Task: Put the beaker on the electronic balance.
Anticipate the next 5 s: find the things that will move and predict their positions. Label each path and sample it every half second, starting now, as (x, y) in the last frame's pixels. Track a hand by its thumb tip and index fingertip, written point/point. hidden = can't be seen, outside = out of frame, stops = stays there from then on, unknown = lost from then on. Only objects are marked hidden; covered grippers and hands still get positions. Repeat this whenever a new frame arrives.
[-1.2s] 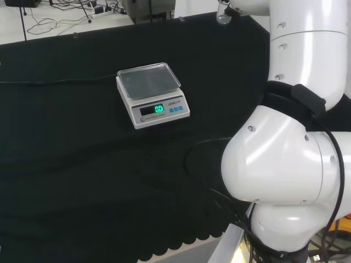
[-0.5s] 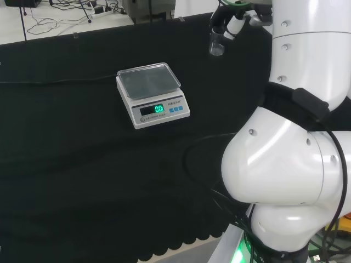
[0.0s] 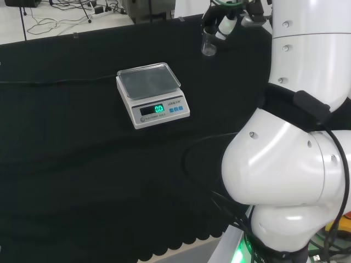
clear glass beaker: (209, 41) (196, 46) (182, 45) (167, 50) (156, 57) (151, 62) (153, 64) (154, 66) (155, 67) (156, 69) (157, 71)
robot hand: (216, 41)/(206, 28) (203, 46)/(193, 34) (189, 46)/(179, 33) (174, 51)/(164, 39) (163, 59)/(153, 46) (157, 64)/(147, 51) (158, 66)/(149, 53) (159, 68)/(151, 55) (160, 68)/(151, 56) (161, 71)/(152, 58) (162, 72)/(153, 60)

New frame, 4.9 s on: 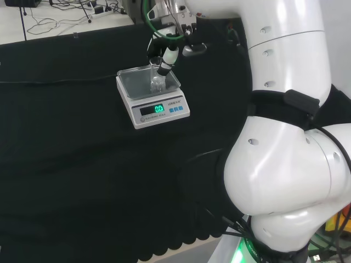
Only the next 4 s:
robot hand: (162, 72)/(153, 60) (162, 72)/(154, 60) (161, 72)/(152, 60) (160, 73)/(153, 60) (159, 72)/(152, 59) (159, 72)/(146, 50) (156, 70)/(145, 47) (155, 58)/(147, 36) (157, 49)/(148, 25)

